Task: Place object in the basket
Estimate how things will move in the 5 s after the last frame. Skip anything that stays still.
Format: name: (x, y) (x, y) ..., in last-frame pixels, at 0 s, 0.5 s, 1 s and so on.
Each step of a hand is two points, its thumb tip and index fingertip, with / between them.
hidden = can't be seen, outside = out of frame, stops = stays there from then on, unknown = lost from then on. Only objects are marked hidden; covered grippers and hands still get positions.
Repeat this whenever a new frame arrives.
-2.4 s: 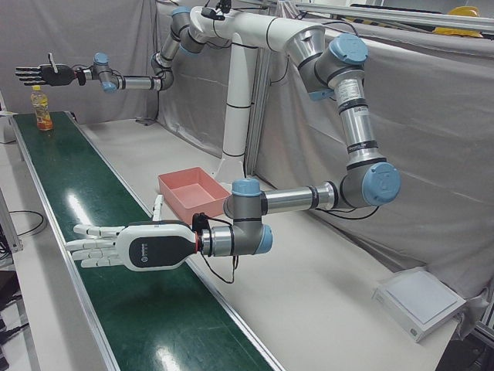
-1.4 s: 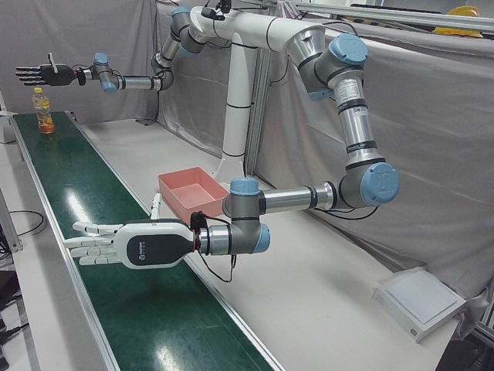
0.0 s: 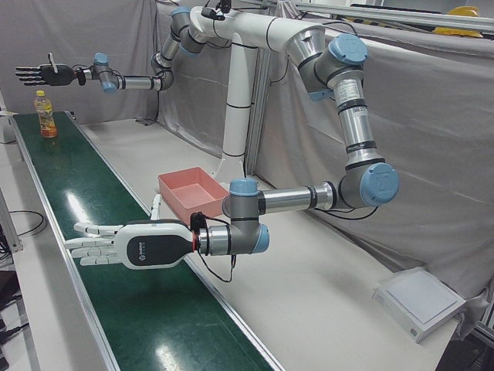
yellow-capped drink bottle: (45, 115) (46, 117) (47, 118) (48, 120) (49, 121) (50, 123) (51, 125) (52, 126) (53, 128) (54, 130) (55, 131)

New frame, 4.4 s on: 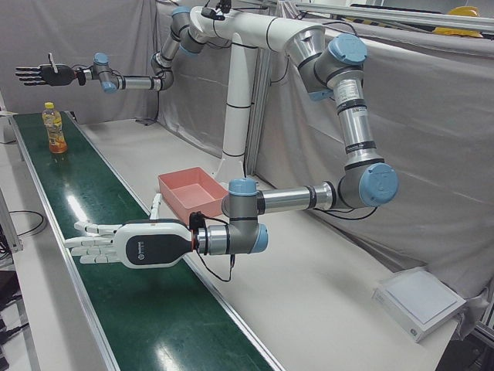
yellow-capped drink bottle: (54, 129) (55, 131) (56, 133) (58, 135) (59, 136) (60, 139) (61, 141) (63, 143) (65, 145) (66, 147) (67, 149)

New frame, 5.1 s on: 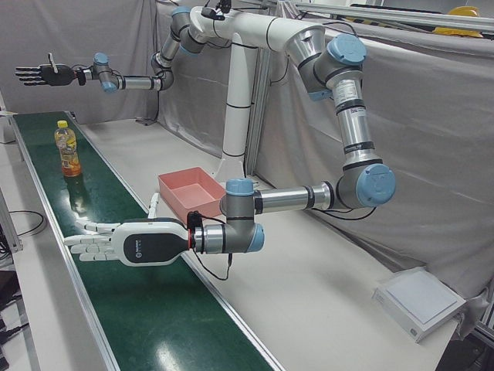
yellow-capped drink bottle: (67, 150) (69, 152) (70, 154) (72, 157) (73, 159) (75, 161) (77, 164) (78, 167) (80, 170) (82, 173) (83, 176)
right robot hand: (157, 194)/(76, 223) (156, 194)/(76, 223) (156, 195)/(76, 223) (156, 195)/(76, 223) (151, 191)/(72, 219) (146, 188)/(67, 213) (140, 182)/(63, 205) (134, 175)/(57, 196) (127, 168)/(52, 186) (124, 166)/(50, 182) (119, 166)/(47, 182)

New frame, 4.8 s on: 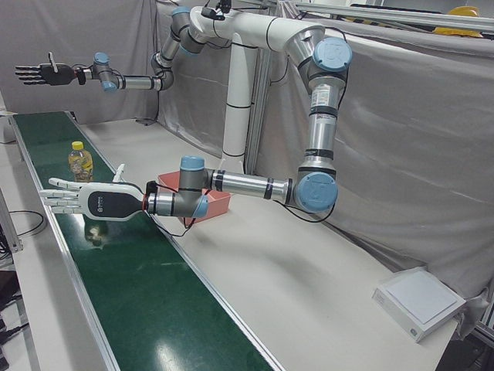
yellow-capped drink bottle: (83, 175) (84, 178) (86, 181) (89, 183) (94, 175) (99, 167) (111, 160) (140, 154) (160, 154) (171, 161) (177, 169)
right robot hand: (123, 165)/(49, 181) (116, 167)/(45, 183) (114, 165)/(46, 181) (115, 162)/(51, 175) (113, 158)/(62, 166) (111, 153)/(74, 157) (119, 148)/(92, 150) (147, 144)/(123, 145) (167, 144)/(145, 147) (181, 146)/(157, 151) (193, 142)/(158, 148)

